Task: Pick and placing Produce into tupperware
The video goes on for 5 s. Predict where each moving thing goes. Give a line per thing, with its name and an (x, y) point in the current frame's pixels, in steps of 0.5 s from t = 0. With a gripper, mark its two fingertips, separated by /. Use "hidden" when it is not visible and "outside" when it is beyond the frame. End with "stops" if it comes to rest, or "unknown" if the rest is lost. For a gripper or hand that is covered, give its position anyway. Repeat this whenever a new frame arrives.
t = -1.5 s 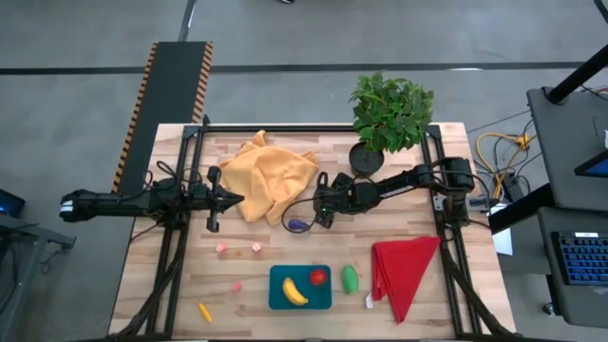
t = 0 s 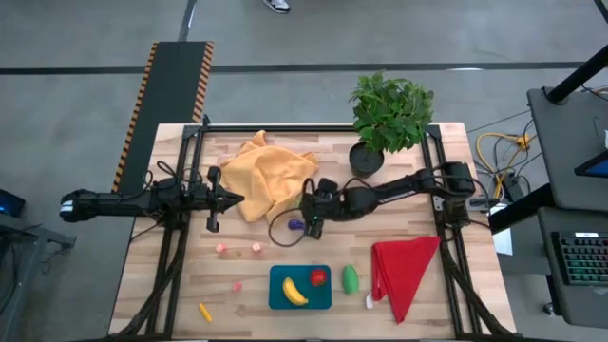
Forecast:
robot's right gripper: (305, 214)/(309, 203) (298, 239)/(300, 226) (300, 266)/(300, 252) (300, 282)/(298, 267) (301, 283)/(300, 269) (301, 284)/(299, 269) (302, 282)/(300, 266) (297, 280)/(295, 263) (308, 274)/(308, 258) (323, 280)/(321, 264) (346, 290)/(344, 273)

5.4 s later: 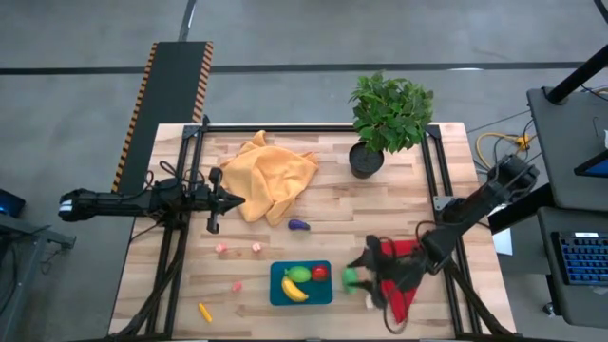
robot's right gripper: (346, 282)/(346, 267) (348, 270)/(355, 262) (351, 275)/(362, 268) (344, 280)/(356, 272) (343, 285)/(361, 275) (341, 282)/(360, 272) (340, 284)/(358, 275) (342, 285)/(359, 276) stops

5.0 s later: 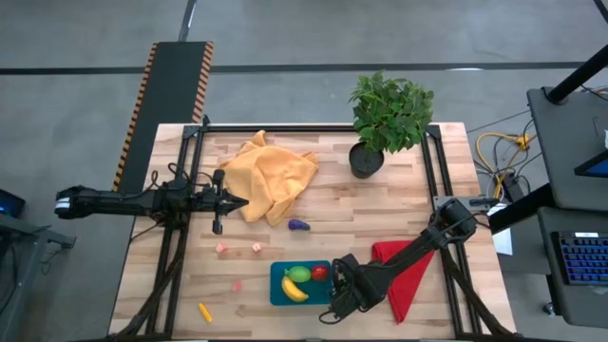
green ridged toy papaya: hidden hidden hidden (315, 278) (315, 280) (314, 288) (313, 294) stops
robot's right gripper: (345, 283)/(356, 277) (342, 280)/(353, 271) (327, 286)/(334, 273) (314, 287)/(321, 274) (313, 285)/(320, 272) (309, 292)/(317, 276) (290, 270)/(299, 255) (280, 279)/(282, 259) (329, 245)/(329, 227) (325, 223)/(329, 204) (301, 231)/(301, 209)

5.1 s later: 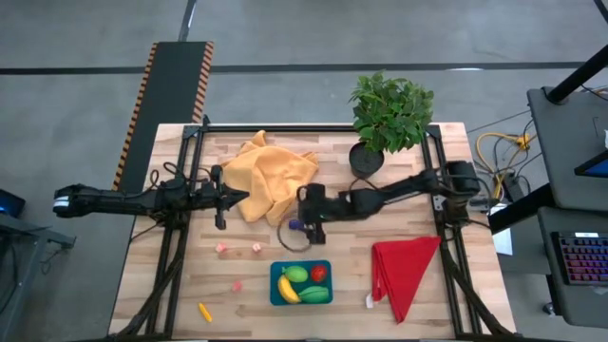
purple toy eggplant: (298, 225) (298, 225) (298, 225) (298, 225) (298, 225) (297, 223) (296, 222) (294, 223) (295, 242) (301, 262) (310, 277)
robot's right gripper: (299, 228)/(299, 205) (301, 228)/(300, 207) (302, 231)/(301, 211) (302, 238)/(301, 217) (299, 235)/(298, 217) (299, 231)/(298, 221) (298, 226)/(298, 221) (295, 222)/(294, 217) (297, 244)/(296, 238) (303, 263)/(303, 257) (310, 284)/(310, 278)

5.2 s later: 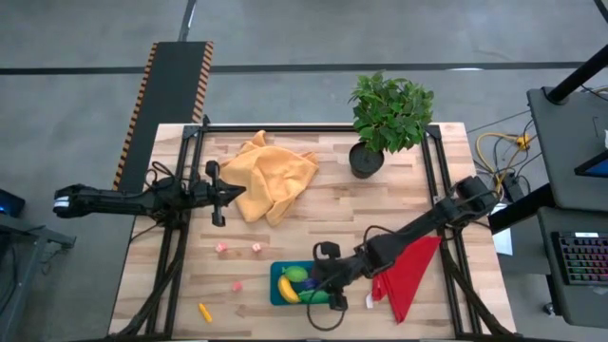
robot's left gripper: (246, 189)/(246, 189) (246, 189)/(246, 189) (247, 190)/(247, 190) (247, 190)/(247, 190) (249, 192)/(249, 192) (249, 191)/(249, 191) (250, 191)/(250, 191) (252, 198)/(252, 202) (253, 204)/(251, 216) (256, 225)/(254, 234) (254, 237)/(254, 246)
robot's right gripper: (314, 287)/(313, 281) (315, 286)/(315, 279) (314, 288)/(313, 275) (306, 288)/(301, 275) (365, 251)/(361, 242) (378, 221)/(376, 217) (367, 198)/(367, 198) (362, 197)/(362, 197) (357, 194)/(357, 194) (351, 211)/(351, 211) (349, 211)/(349, 211)

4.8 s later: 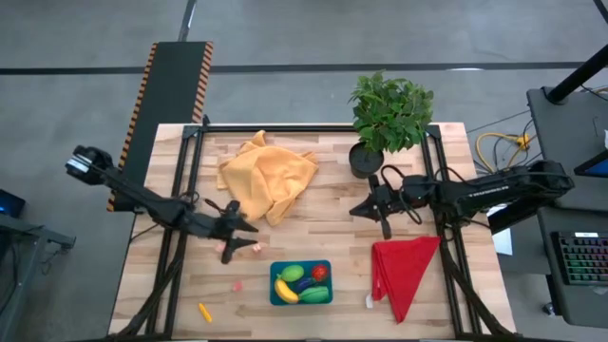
small pink and white food piece: (257, 247) (257, 247) (257, 247) (257, 247) (257, 247) (257, 246) (264, 254) (272, 261) (279, 269) stops
robot's left gripper: (259, 232)/(258, 241) (258, 240)/(258, 249) (259, 244)/(259, 253) (260, 245)/(261, 254) (261, 248)/(261, 251) (260, 247)/(260, 250) (263, 247)/(263, 249) (273, 260)/(272, 263) (282, 267)/(281, 270) (283, 266)/(281, 270) (283, 265)/(280, 275)

